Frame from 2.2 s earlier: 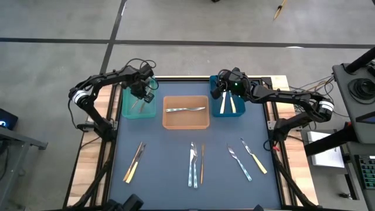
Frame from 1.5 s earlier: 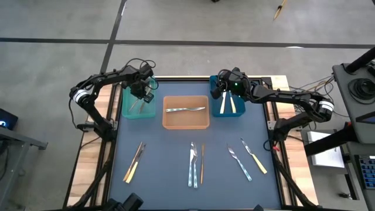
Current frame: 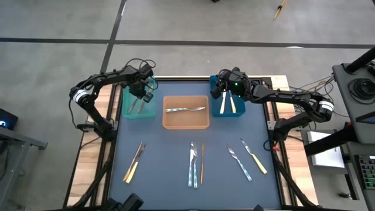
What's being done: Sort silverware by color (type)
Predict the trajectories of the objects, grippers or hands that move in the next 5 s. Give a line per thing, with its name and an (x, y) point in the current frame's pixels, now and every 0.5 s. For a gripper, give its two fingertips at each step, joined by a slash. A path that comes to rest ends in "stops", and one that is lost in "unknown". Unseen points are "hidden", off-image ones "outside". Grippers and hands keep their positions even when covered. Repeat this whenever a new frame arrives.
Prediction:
robot's left gripper: (138, 96)/(140, 97) (139, 94)/(141, 95) (151, 89)/(153, 91) (158, 94)/(159, 96) (161, 105)/(162, 107) (160, 108)/(161, 110) (163, 106)/(163, 107) (165, 103)/(166, 105) stops
robot's right gripper: (213, 78)/(215, 75) (213, 78)/(215, 75) (212, 78)/(215, 75) (211, 77)/(213, 75) (202, 91)/(204, 89) (197, 113)/(199, 111) (198, 131)/(199, 129) (199, 139)/(200, 137) (193, 147)/(194, 144) (206, 146)/(208, 143) (228, 147)/(230, 145)

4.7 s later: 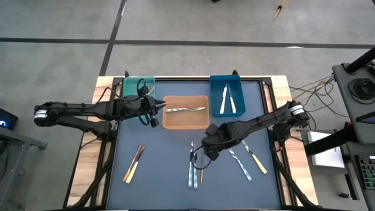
knife with blue patterned handle: (239, 162) (239, 162) (239, 162) (239, 162) (239, 162) (239, 162) (239, 163) (238, 163) (229, 153) (215, 133) (202, 115)
robot's left gripper: (166, 103)/(166, 104) (166, 103)/(166, 104) (168, 97)/(168, 99) (166, 88)/(167, 89) stops
robot's right gripper: (216, 144)/(218, 142) (235, 150)/(236, 149) (238, 158)/(240, 157) (236, 161)/(241, 158) (237, 165)/(242, 162) (237, 165)/(242, 162) (237, 165)/(241, 163) (238, 164)/(238, 164) (232, 157)/(232, 157) (215, 135)/(215, 135) (199, 114)/(200, 114)

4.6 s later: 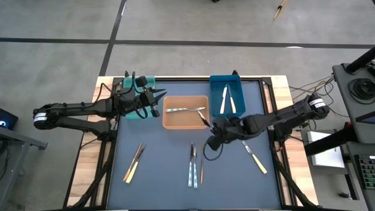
knife with blue patterned handle: (212, 129) (199, 111) (190, 102) (183, 100) (182, 103) (184, 107) (186, 112) (186, 113) (186, 113) (185, 115) (185, 116)
robot's left gripper: (166, 90)/(166, 91) (163, 86)/(164, 88) (156, 83)/(157, 85) (146, 80)/(147, 82) (140, 78)/(141, 79) stops
robot's right gripper: (212, 131)/(212, 130) (196, 110)/(197, 110) (187, 97)/(188, 97) (180, 98)/(180, 98) (185, 103)/(185, 103) (186, 107)/(186, 107) (189, 112)/(189, 112) (189, 114)/(189, 113) (188, 114)/(188, 113) stops

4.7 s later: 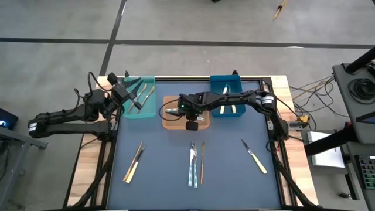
robot's left gripper: (142, 78)/(143, 80) (142, 78)/(143, 80) (142, 78)/(143, 80) (142, 78)/(143, 80) (142, 78)/(143, 80) (142, 78)/(143, 80) (142, 78)/(143, 80) (142, 78)/(143, 80) (142, 79)/(144, 80) (147, 85)/(148, 87) (155, 101)/(156, 102)

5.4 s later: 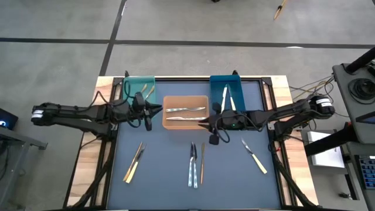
knife with cream handle: (254, 156) (254, 156) (254, 156) (254, 156) (254, 156) (254, 156) (254, 156) (250, 154) (232, 144) (214, 120) (199, 93)
robot's left gripper: (162, 107)/(163, 108) (168, 111)/(169, 113) (172, 109)/(172, 111) (170, 104)/(171, 106) (169, 101)/(169, 103) (169, 101)/(169, 103) (169, 101)/(169, 103) (168, 100)/(169, 101) (167, 93)/(168, 95) (165, 91)/(165, 93) (161, 90)/(162, 91)
robot's right gripper: (198, 124)/(198, 123) (210, 136)/(210, 134) (239, 149)/(240, 148) (251, 154)/(252, 152) (251, 158)/(256, 153) (251, 157)/(255, 153) (252, 156)/(253, 155) (249, 156)/(249, 156) (232, 146)/(232, 145) (212, 119)/(212, 119) (197, 93)/(198, 92)

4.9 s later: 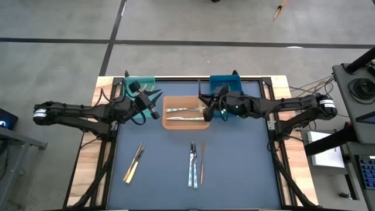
knife with cream handle: (200, 96) (196, 79) (206, 77) (214, 86) (223, 93) (223, 92) (222, 92) (220, 92) stops
robot's right gripper: (199, 97)/(200, 96) (195, 80)/(196, 80) (207, 76)/(208, 76) (213, 87)/(213, 87) (221, 91)/(222, 91) (222, 93)/(223, 93) (221, 94)/(221, 94) stops

